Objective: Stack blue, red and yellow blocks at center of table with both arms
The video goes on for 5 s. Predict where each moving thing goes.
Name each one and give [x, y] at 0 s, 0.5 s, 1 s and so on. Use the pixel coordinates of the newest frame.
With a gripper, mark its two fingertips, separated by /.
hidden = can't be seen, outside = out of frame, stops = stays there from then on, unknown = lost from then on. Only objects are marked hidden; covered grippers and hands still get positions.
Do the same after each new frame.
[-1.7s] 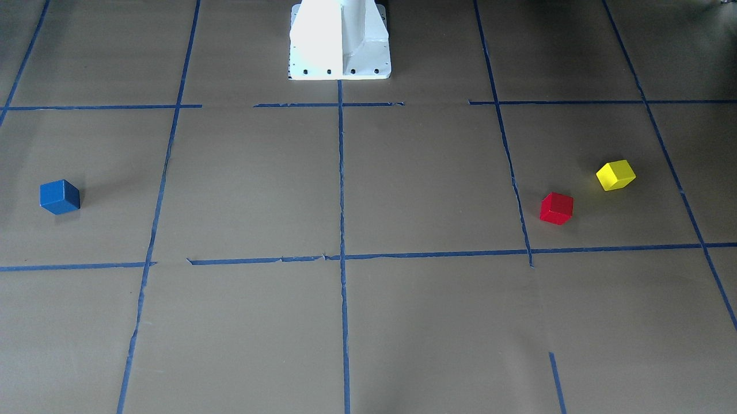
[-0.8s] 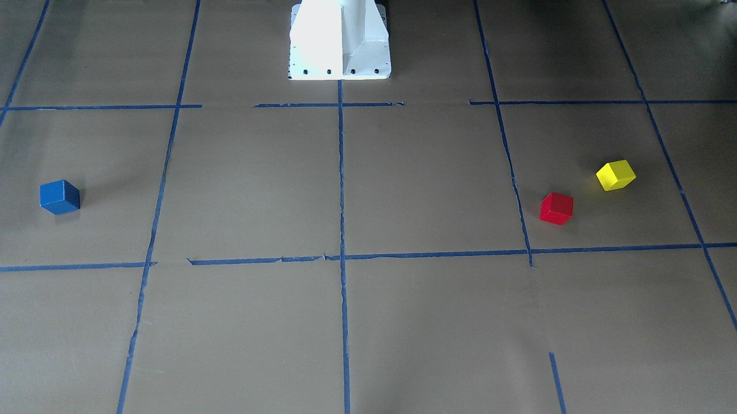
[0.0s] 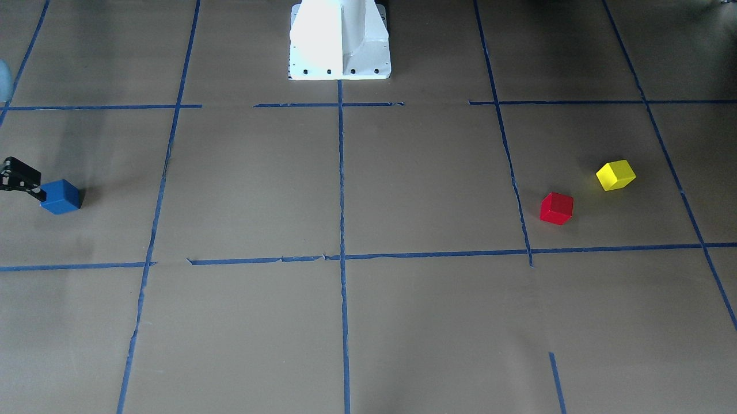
blue block: [61, 197] [61, 197] [60, 198] [74, 200] [128, 200] [249, 196] [335, 193] [351, 192] hidden hidden hidden
robot's right gripper: [51, 203]/[5, 218] [69, 202]/[25, 216] [77, 201]/[37, 213] [77, 203]/[52, 212] [135, 210]/[110, 217] [260, 206]/[236, 208] [353, 199]/[330, 198] [362, 199]/[338, 197] [366, 200]/[326, 199] [310, 232]/[262, 232] [125, 267]/[67, 276]

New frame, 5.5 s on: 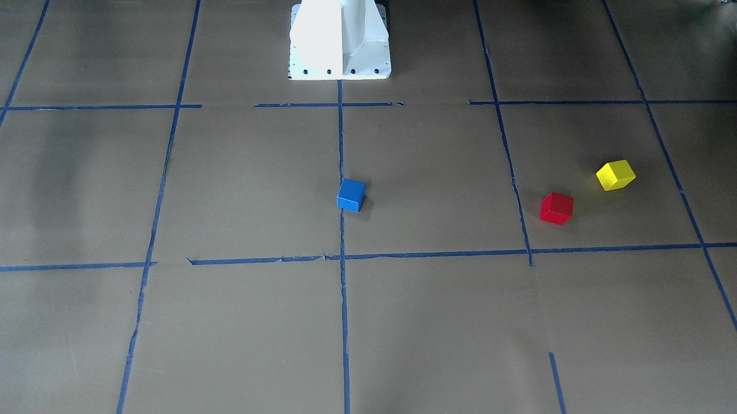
red block: [556, 208] [556, 208] [556, 208] [556, 208] [556, 208] [556, 208] [546, 210] [530, 212] [494, 212] [424, 204] [377, 190]
robot's left gripper: outside [733, 184]/[685, 166] [622, 192]/[583, 176] [583, 192]/[545, 181] [576, 202]/[537, 192] [571, 207]/[533, 198] [564, 211]/[529, 203] [548, 212]/[526, 206] [506, 218]/[483, 213] [430, 206]/[406, 201] [376, 188]/[352, 182]

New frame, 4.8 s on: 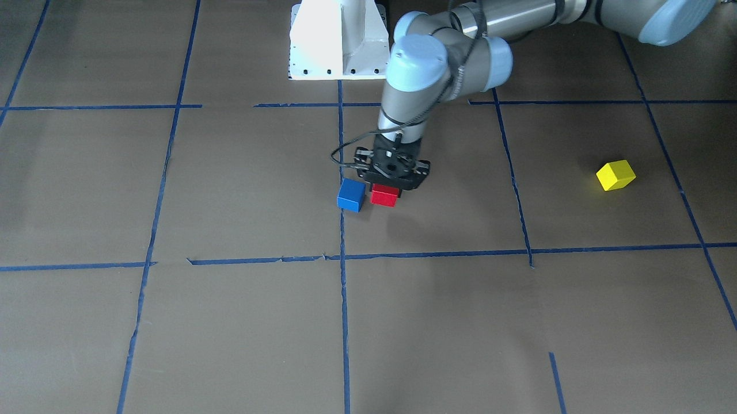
red block: [386, 192] [361, 187] [352, 185] stops
robot's left gripper: [388, 192]/[364, 187] [365, 189]/[341, 183] [365, 190]/[342, 184] [365, 189]/[341, 183] [363, 188]/[340, 182] [362, 188]/[337, 182] [375, 190]/[334, 179] [451, 188]/[407, 174] [593, 166]/[549, 160] [649, 144]/[610, 147] [653, 157]/[619, 162]

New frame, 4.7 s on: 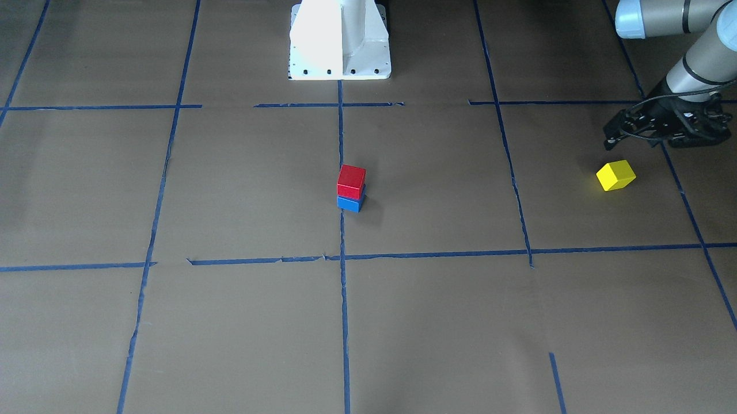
yellow block: [616, 175] [616, 175] [616, 175] [616, 175] [616, 175] [596, 174] [537, 173] [478, 172] [420, 166] [377, 162] [361, 170]
robot's left gripper: [652, 147]/[616, 152] [652, 159]/[619, 164] [642, 164]/[608, 169] [633, 171]/[600, 175] [629, 175]/[597, 179] [614, 178]/[594, 180] [590, 181]/[568, 182] [505, 183]/[480, 180] [420, 167]/[394, 162] [378, 172]/[352, 167] [365, 181]/[339, 177]

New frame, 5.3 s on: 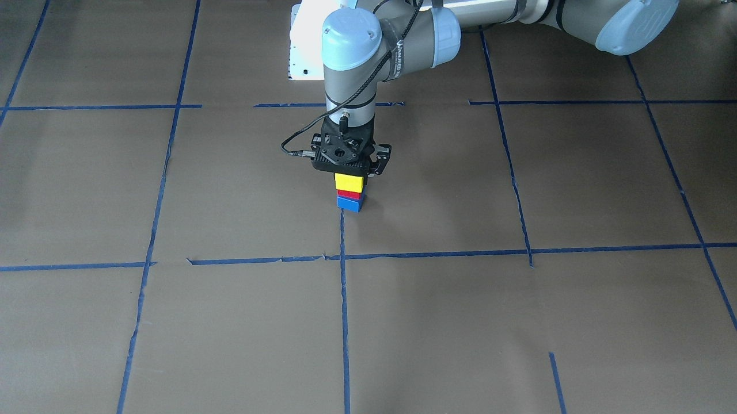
robot's left gripper: [362, 183]/[337, 179] [365, 181]/[340, 177] [363, 177]/[338, 173] [363, 176]/[338, 172] [363, 177]/[338, 172] [363, 177]/[338, 173] [363, 177]/[338, 173] [365, 178]/[338, 172] [377, 171]/[334, 163] [464, 165]/[417, 154] [636, 172]/[585, 160]

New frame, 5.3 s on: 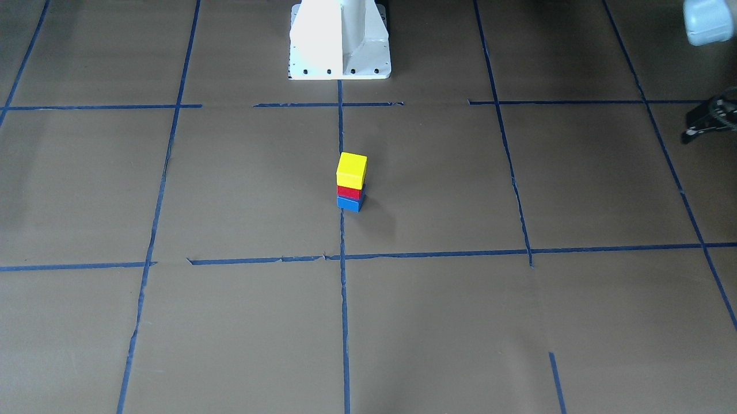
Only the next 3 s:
robot's left gripper: [732, 151]/[682, 141] outside outside stops

